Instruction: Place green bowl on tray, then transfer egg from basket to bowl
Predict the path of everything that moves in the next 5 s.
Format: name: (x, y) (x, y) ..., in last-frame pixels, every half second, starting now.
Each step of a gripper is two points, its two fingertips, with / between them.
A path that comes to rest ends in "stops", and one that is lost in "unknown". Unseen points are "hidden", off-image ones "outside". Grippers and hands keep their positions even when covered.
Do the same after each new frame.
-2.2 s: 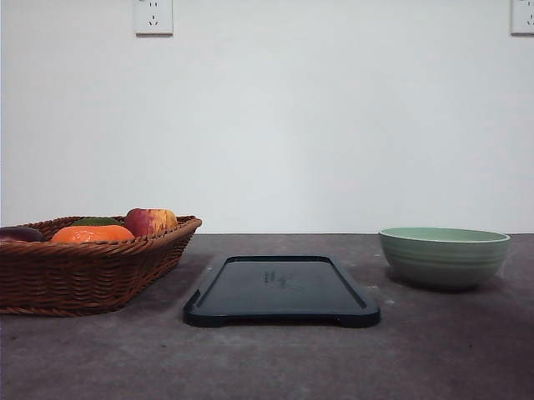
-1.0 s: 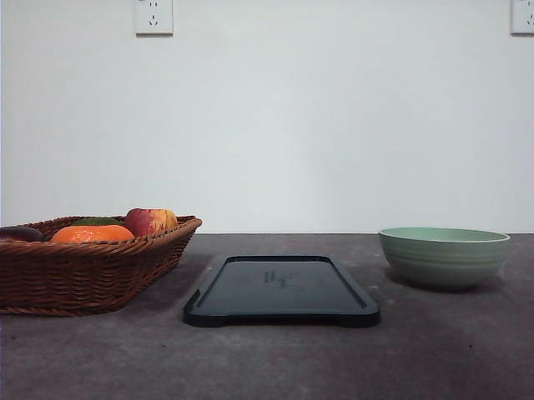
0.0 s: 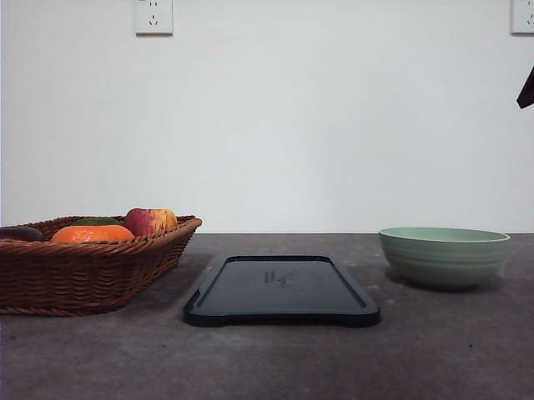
green bowl: (444, 258) (444, 258) (444, 258) (444, 258) (448, 257) (422, 229) (345, 182) (270, 225) (273, 250) (272, 256) (272, 256)
robot's right gripper: (522, 107)/outside (510, 102)/outside (500, 173)/(532, 177) (484, 220)/(507, 223) (496, 256)/(503, 256) (497, 218)/(497, 218) (375, 170)/(375, 170) (311, 222)/(311, 222) (312, 245)/(314, 246) (305, 226)/(317, 228) (336, 182)/(349, 185)

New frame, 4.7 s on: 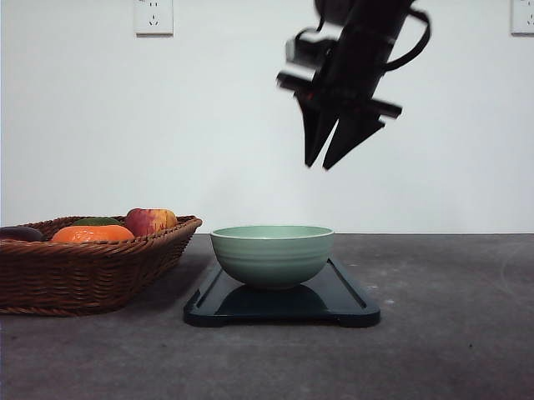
brown egg: hidden hidden hidden hidden hidden hidden hidden hidden (80, 230) (162, 127) (211, 173)
robot's left gripper: outside outside outside (4, 113)/(34, 102) (75, 171)/(103, 168) (86, 232)/(117, 230) (72, 266)/(104, 265) (80, 266)/(99, 266) (79, 240)/(98, 239) (169, 130)/(184, 122) (255, 139)/(271, 133)
robot's right gripper: (306, 173)/(318, 175) (358, 160)/(370, 164) (439, 134)/(453, 138) (445, 132)/(458, 136) stops

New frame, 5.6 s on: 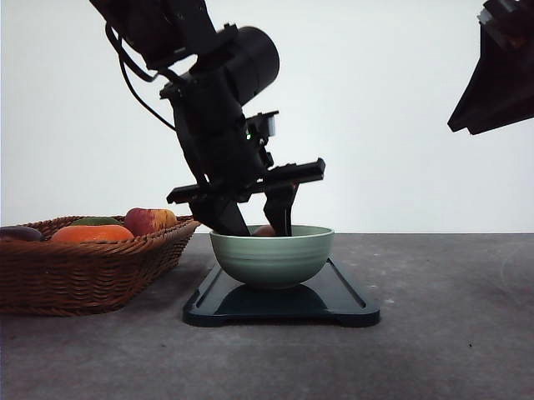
robot's left gripper: (271, 254)/(289, 251) (269, 265)/(296, 263) (266, 250)/(297, 247) (237, 173)/(265, 171) (113, 102)/(142, 96) outside/(16, 114) outside outside outside outside outside
robot's right gripper: (444, 130)/(458, 133) (444, 130)/(457, 133) (443, 128)/(457, 131) (443, 128)/(456, 131) (443, 128)/(457, 131) (443, 128)/(456, 131) (447, 126)/(448, 127) (444, 119)/(445, 119) stops

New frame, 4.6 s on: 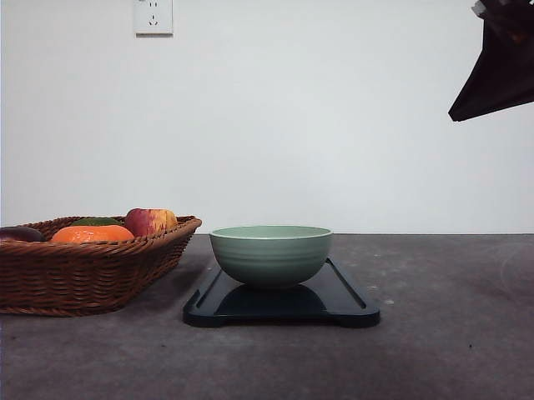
robot's right gripper: (444, 119)/(445, 119) (444, 119)/(445, 119) (523, 109)/(524, 109) outside outside stops

